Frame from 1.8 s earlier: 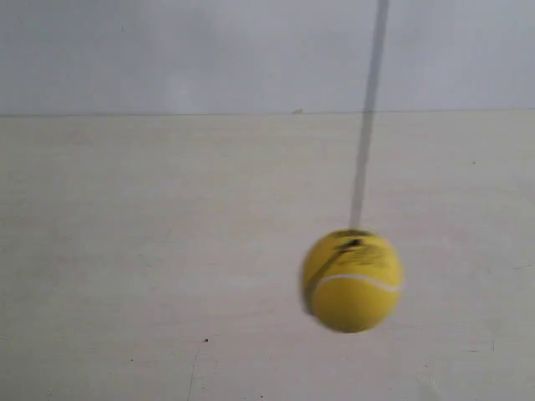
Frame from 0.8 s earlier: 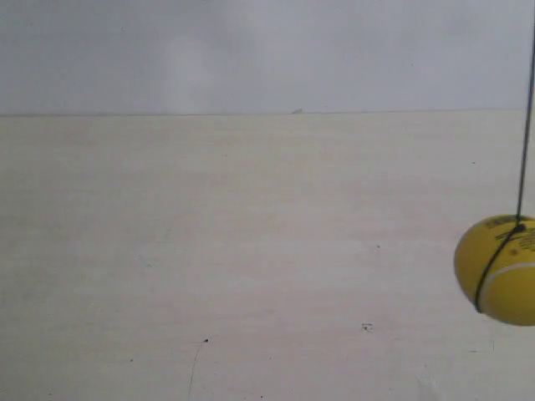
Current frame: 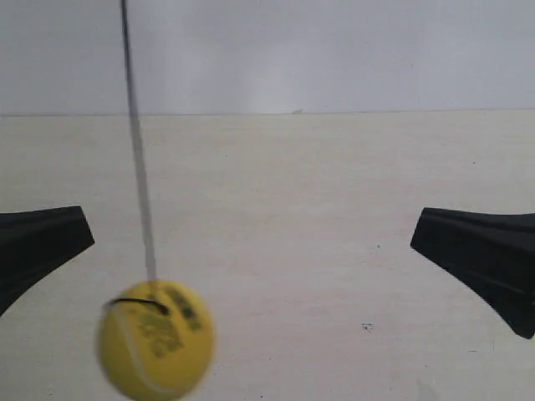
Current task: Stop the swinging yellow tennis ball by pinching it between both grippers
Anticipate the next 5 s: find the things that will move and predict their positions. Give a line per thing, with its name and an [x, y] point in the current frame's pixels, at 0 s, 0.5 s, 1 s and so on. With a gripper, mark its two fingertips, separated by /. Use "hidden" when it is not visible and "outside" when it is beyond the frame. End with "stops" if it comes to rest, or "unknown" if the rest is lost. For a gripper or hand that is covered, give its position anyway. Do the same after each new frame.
yellow tennis ball: [155, 341] [166, 331] [239, 350] [312, 370] [261, 322] [244, 292] [247, 307] [252, 330] [246, 360] [244, 373] [245, 361]
robot's left gripper: [86, 224]/[87, 228] [121, 248]/[122, 252] [146, 284]/[146, 289] [174, 331]/[174, 338] [197, 357]/[197, 366] [193, 300]/[193, 307] [190, 280]/[191, 286] [190, 271]/[191, 276] [198, 319]/[199, 325] [200, 362]/[200, 369] [198, 360]/[198, 367]
robot's right gripper: [413, 226]/[413, 226] [289, 247]/[289, 247] [282, 260]/[282, 260] [268, 249]/[268, 249] [272, 249]/[272, 249] [278, 252]/[278, 251] [270, 252]/[270, 252] [258, 271]/[258, 271] [260, 326]/[260, 326] [276, 361]/[276, 361] [280, 384]/[280, 384]

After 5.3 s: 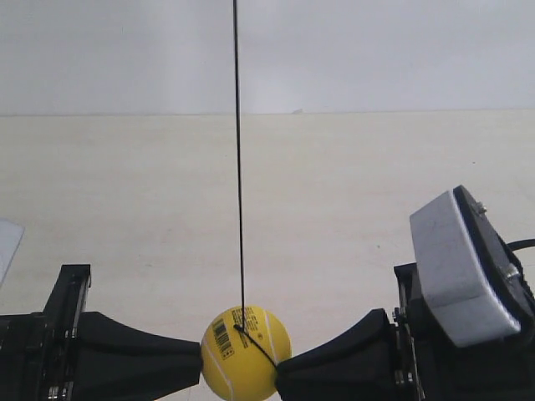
yellow tennis ball: [246, 353] [246, 352] [243, 335] [245, 317] [247, 305] [246, 297] [244, 306] [243, 319] [252, 343] [268, 356] [263, 352]
robot's left gripper: [198, 360]/[198, 367] [198, 360]/[198, 367] [198, 360]/[198, 367] [198, 360]/[198, 367] [198, 356]/[199, 363] [194, 306]/[195, 312] [196, 308]/[197, 315] [196, 314]/[197, 320] [195, 317]/[196, 323] [182, 283]/[184, 289] [94, 194]/[97, 198]
robot's right gripper: [280, 386]/[280, 386] [281, 381]/[281, 381] [284, 362]/[284, 362] [282, 364]/[282, 364] [281, 358]/[281, 358] [272, 308]/[272, 308] [272, 307]/[272, 307] [271, 308]/[271, 308] [278, 300]/[278, 300] [359, 206]/[359, 206] outside

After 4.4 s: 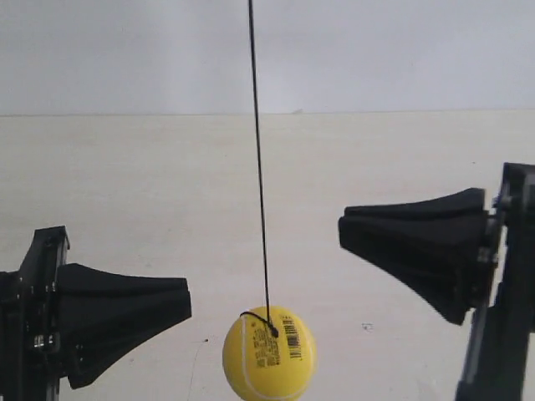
yellow tennis ball: [269, 357] [264, 353] [258, 349] [247, 345] [252, 353] [246, 347] [243, 344] [251, 348] [259, 352] [259, 349] [258, 346]
robot's left gripper: [187, 295]/[189, 301] [127, 215]/[130, 219] outside outside outside outside outside outside outside stops
robot's right gripper: [337, 227]/[337, 227] [505, 114]/[505, 114] outside stops

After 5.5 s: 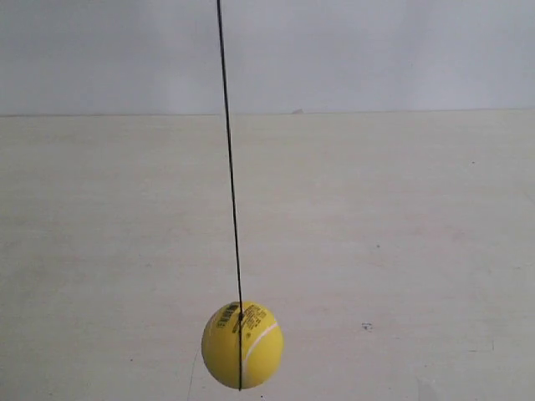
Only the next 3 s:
yellow tennis ball: [242, 344] [242, 348] [242, 353] [254, 356] [257, 363] [250, 364] [250, 360]

